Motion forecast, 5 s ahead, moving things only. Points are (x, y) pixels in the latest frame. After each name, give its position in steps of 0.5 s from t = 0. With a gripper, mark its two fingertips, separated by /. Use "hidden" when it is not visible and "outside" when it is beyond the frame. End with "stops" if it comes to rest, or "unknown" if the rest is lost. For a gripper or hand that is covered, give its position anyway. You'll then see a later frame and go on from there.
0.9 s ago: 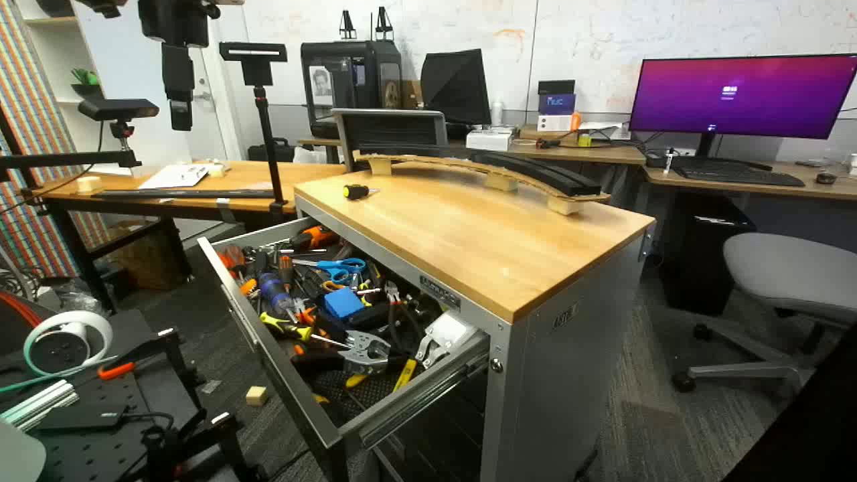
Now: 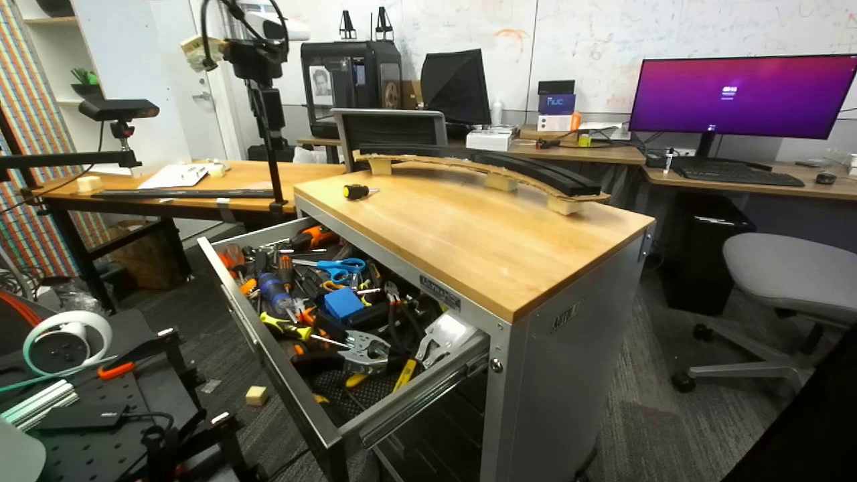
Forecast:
stubby black and yellow screwdriver: (359, 191) (359, 191) (359, 191) (359, 191) (317, 191) (285, 195) (283, 208) (293, 229) (299, 241) (299, 241) (311, 238)
metal tool drawer: (337, 319) (337, 319) (337, 319) (337, 319) (337, 319) (337, 319) (337, 319) (337, 319) (337, 319) (338, 318) (356, 312)
gripper: (280, 151)/(268, 139) (329, 176)/(311, 167) (351, 184)/(331, 177) (368, 195)/(357, 191) (336, 198)/(327, 196) (276, 204)/(264, 203) (299, 207)/(278, 206) (293, 218)/(263, 213) (225, 245)/(209, 233) (201, 289)/(204, 280) (228, 281)/(228, 281)

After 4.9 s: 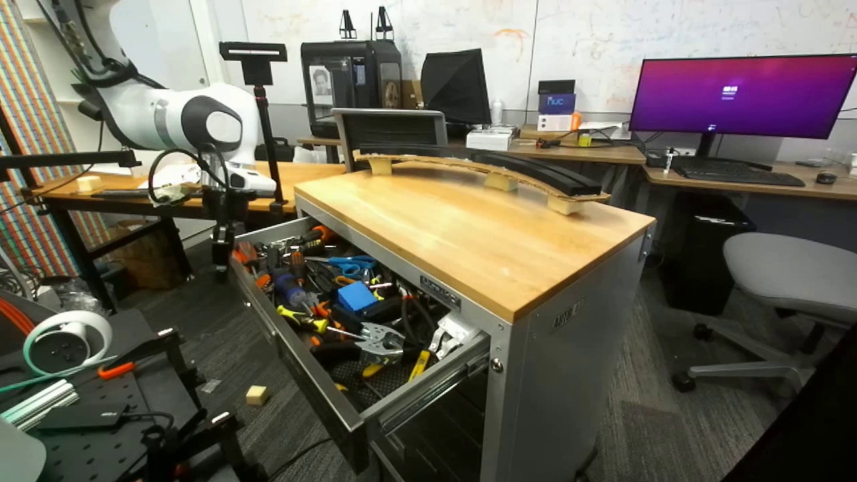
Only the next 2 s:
metal tool drawer: (352, 313) (382, 301) (413, 289) (422, 285) (422, 285)
gripper: (223, 283)/(223, 282) (273, 266)/(273, 266) (323, 249)/(322, 250) (327, 228)/(324, 230) (285, 175)/(278, 176)

